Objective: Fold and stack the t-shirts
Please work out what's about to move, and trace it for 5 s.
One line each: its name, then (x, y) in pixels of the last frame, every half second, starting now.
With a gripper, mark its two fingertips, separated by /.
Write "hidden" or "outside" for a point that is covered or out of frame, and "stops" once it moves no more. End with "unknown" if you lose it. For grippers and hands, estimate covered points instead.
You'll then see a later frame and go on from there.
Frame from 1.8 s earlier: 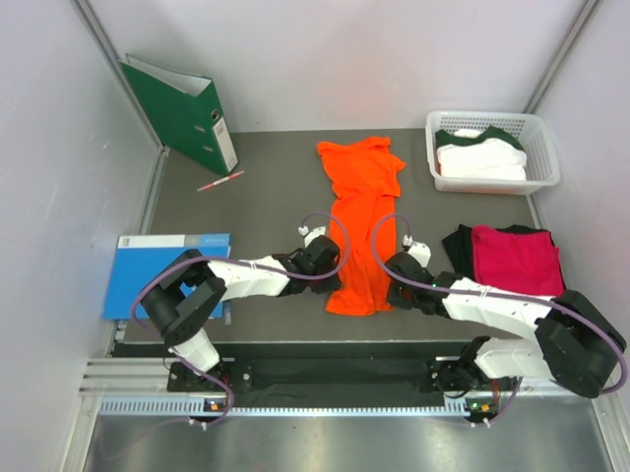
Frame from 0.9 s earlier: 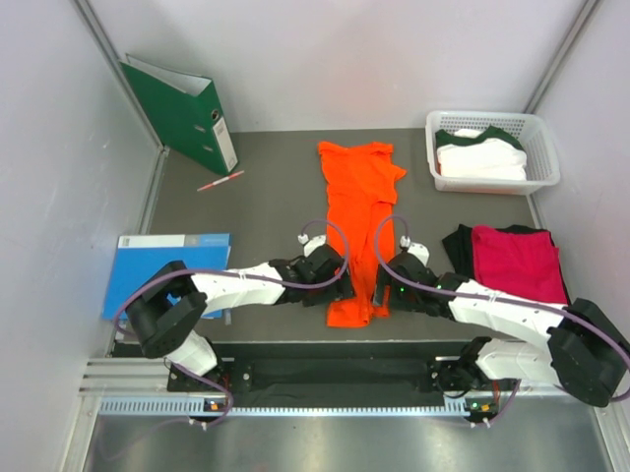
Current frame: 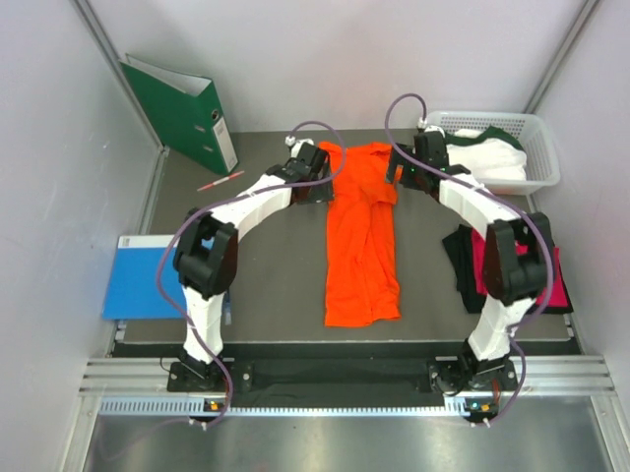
robot's left gripper: (293, 200)/(324, 197) (295, 190)/(322, 182) (301, 172)/(324, 160) (311, 162)/(327, 153) (317, 157)/(327, 150) (314, 155)/(334, 143) (304, 196)/(324, 183) (326, 248)/(349, 238) (319, 280)/(342, 270) (312, 300)/(335, 290) (313, 312)/(334, 302)
robot's right gripper: (387, 177)/(417, 182) (381, 170)/(408, 175) (378, 168)/(400, 173) (390, 173)/(393, 174) (394, 176)/(394, 176) (396, 177)/(399, 178) (386, 189)/(413, 197) (384, 244)/(412, 251) (392, 279)/(415, 287) (375, 294)/(390, 300) (389, 316)/(392, 317)

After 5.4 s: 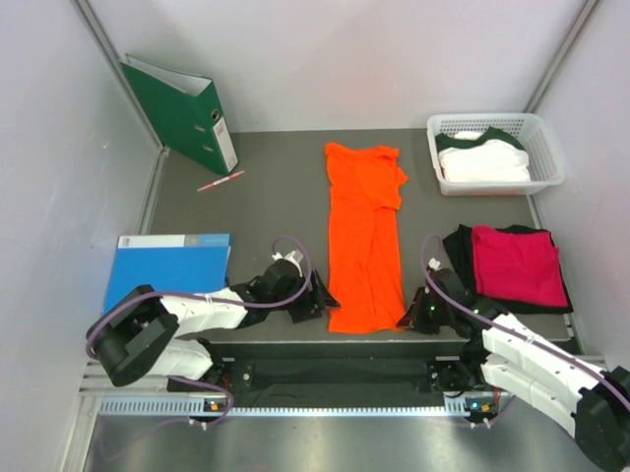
orange t-shirt: (365, 238) (366, 240) (366, 243) (364, 235) (364, 223) (364, 216) (363, 210) stops
robot's left gripper: (319, 318)/(337, 309) (334, 333)/(343, 330) (332, 337)/(332, 337) (315, 316)/(315, 316) (322, 285)/(322, 285) (325, 254)/(325, 254) (336, 226)/(336, 226) (315, 220)/(337, 219) (301, 224)/(332, 222) (318, 241)/(349, 240) (317, 252)/(346, 250)
robot's right gripper: (399, 325)/(399, 325) (402, 327)/(402, 327) (405, 326)/(405, 326) (402, 300)/(402, 300) (399, 280)/(399, 280) (387, 255)/(387, 255) (387, 230)/(387, 230) (382, 215)/(387, 215) (380, 203)/(408, 207) (366, 220)/(366, 220) (353, 216)/(353, 216)

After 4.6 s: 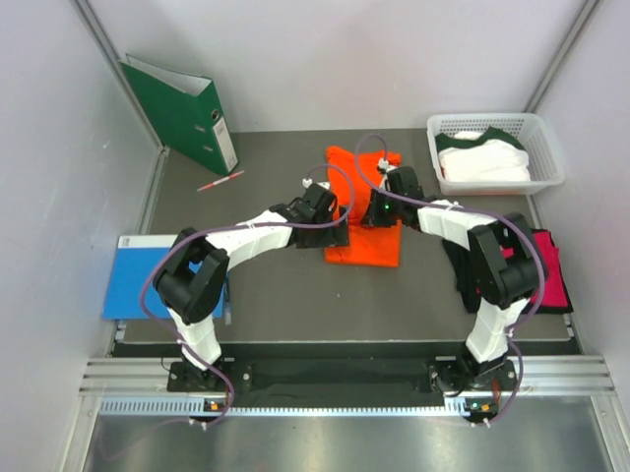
orange t-shirt: (363, 207) (363, 207) (363, 207) (363, 207) (363, 207) (363, 208) (365, 215) (367, 220) (364, 204) (363, 199) (366, 193)
robot's left gripper: (317, 245)/(348, 243) (316, 252)/(346, 250) (309, 254)/(340, 252) (305, 258)/(333, 255) (315, 259)/(332, 257) (326, 260)/(326, 260) (325, 273)/(325, 273) (331, 257)/(331, 257) (334, 215)/(334, 215) (333, 171)/(333, 171) (333, 164)/(333, 164)
robot's right gripper: (361, 223)/(361, 223) (352, 214)/(352, 214) (362, 203)/(364, 203) (389, 224)/(406, 230) (385, 263)/(395, 269) (383, 265)/(383, 265) (390, 274)/(390, 274) (391, 270)/(391, 270) (387, 212)/(387, 212) (386, 183)/(386, 183) (386, 169)/(386, 169)

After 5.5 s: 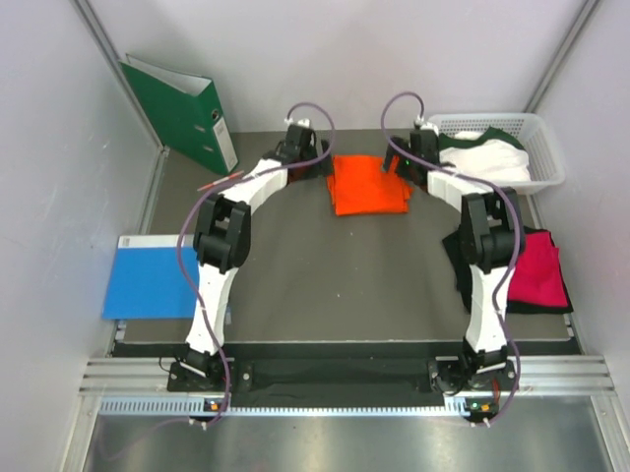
orange t-shirt: (369, 185) (369, 185) (365, 188) (350, 205) (342, 214) (340, 215) (337, 215) stops
robot's left gripper: (306, 177)/(333, 172) (319, 205)/(339, 199) (337, 207)/(337, 207) (322, 232)/(322, 232) (282, 237)/(308, 232) (270, 217)/(300, 210) (286, 201)/(310, 194) (301, 196)/(301, 196) (278, 205)/(305, 195) (261, 204)/(290, 195) (261, 207)/(291, 198)
robot's right gripper: (383, 165)/(410, 172) (390, 181)/(417, 191) (389, 195)/(415, 205) (391, 196)/(418, 206) (398, 210)/(398, 210) (375, 207)/(375, 207) (367, 210)/(367, 210) (367, 217)/(367, 217) (380, 211)/(413, 214) (422, 230)/(447, 227) (442, 248)/(461, 243)

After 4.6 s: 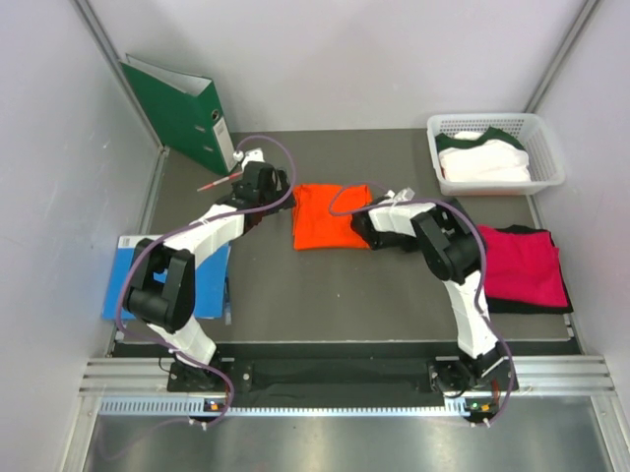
orange t-shirt: (333, 216) (333, 216) (333, 216) (333, 216) (333, 216) (333, 216) (332, 216) (323, 216) (316, 216) (312, 216) (310, 215)
folded crimson t-shirt: (517, 265) (517, 265) (512, 264) (484, 260) (449, 253) (426, 248) stops
folded black t-shirt: (510, 269) (510, 269) (506, 269) (479, 264) (444, 258) (421, 254) stops
robot's left gripper: (261, 207)/(290, 198) (261, 207)/(291, 198) (262, 207)/(291, 199) (260, 212)/(290, 204) (259, 210)/(289, 202) (267, 235)/(294, 229) (295, 218)/(306, 215) (297, 217)/(297, 217) (284, 219)/(284, 219) (276, 218)/(276, 218) (276, 218)/(276, 218)
robot's right gripper: (429, 243)/(450, 237) (452, 253)/(471, 247) (463, 259)/(463, 259) (435, 257)/(435, 257) (355, 250)/(376, 244) (357, 219)/(388, 217) (357, 218)/(385, 220) (345, 216)/(368, 220) (335, 216)/(355, 222) stops

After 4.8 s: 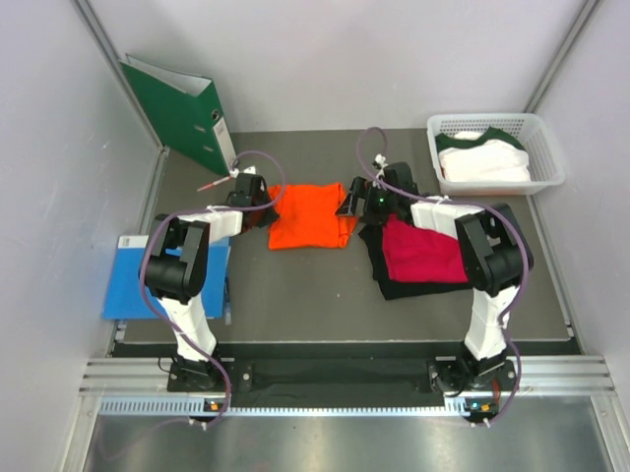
orange t-shirt: (310, 215) (309, 215) (307, 216) (312, 221) (335, 223) (365, 224) (391, 233) (417, 241) (424, 243) stops
robot's left gripper: (276, 218)/(276, 218) (276, 218)/(276, 218) (276, 218)/(276, 218) (268, 227)/(283, 220) (236, 235)/(264, 223) (236, 233)/(264, 221) (237, 230)/(264, 218) (239, 227)/(266, 215) (306, 240)/(331, 238) (348, 237)/(370, 238) (378, 245)/(392, 246)
robot's right gripper: (337, 213)/(359, 219) (330, 211)/(351, 218) (316, 210)/(335, 215) (327, 223)/(327, 223) (349, 220)/(349, 220) (376, 219)/(377, 219) (431, 233)/(431, 233) (453, 248)/(454, 248) (457, 248)/(458, 248) (453, 241)/(481, 246) (463, 229)/(490, 238)

